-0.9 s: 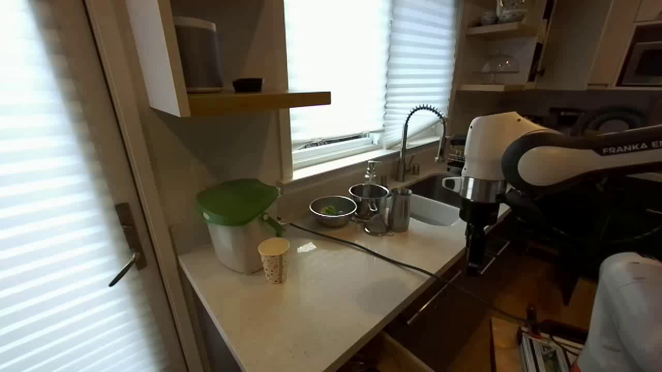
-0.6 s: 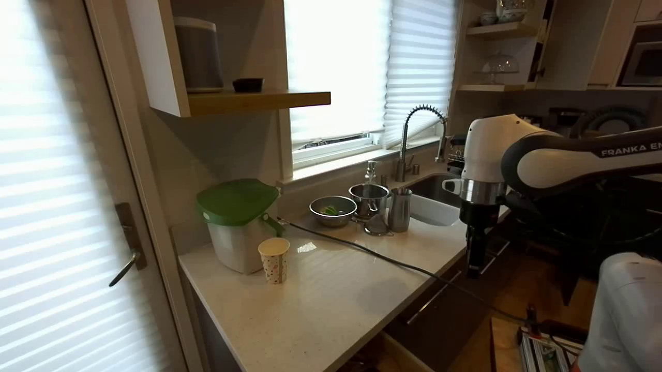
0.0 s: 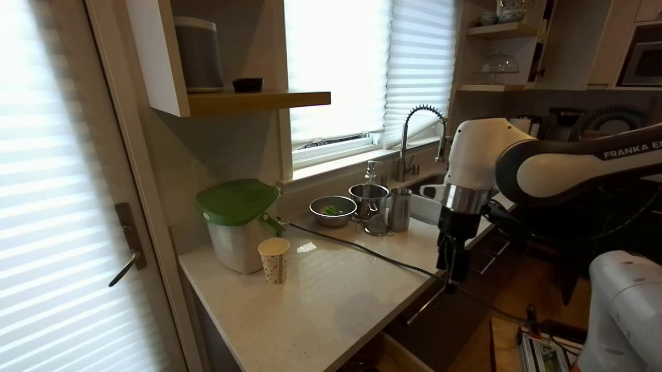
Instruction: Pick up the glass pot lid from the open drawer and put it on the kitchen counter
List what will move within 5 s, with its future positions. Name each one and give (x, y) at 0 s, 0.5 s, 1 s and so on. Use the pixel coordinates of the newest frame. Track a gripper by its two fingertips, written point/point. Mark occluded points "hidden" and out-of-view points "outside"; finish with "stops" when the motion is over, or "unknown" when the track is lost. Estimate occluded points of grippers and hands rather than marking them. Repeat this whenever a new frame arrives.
gripper: (440, 269)/(448, 291) (416, 336)/(440, 370) outside outside outside outside outside outside outside outside outside

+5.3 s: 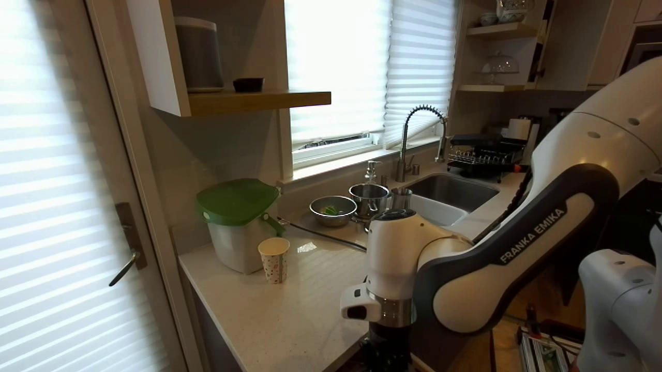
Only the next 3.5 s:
glass pot lid with metal knob: hidden (384, 362) (377, 320) (362, 296) (357, 300) (352, 303) stops
gripper: outside (402, 363)/(408, 368) (382, 297)/(385, 301) (366, 282)/(368, 285) (356, 290)/(357, 293) (347, 283)/(348, 292) (348, 259)/(350, 281) (363, 246)/(366, 270)

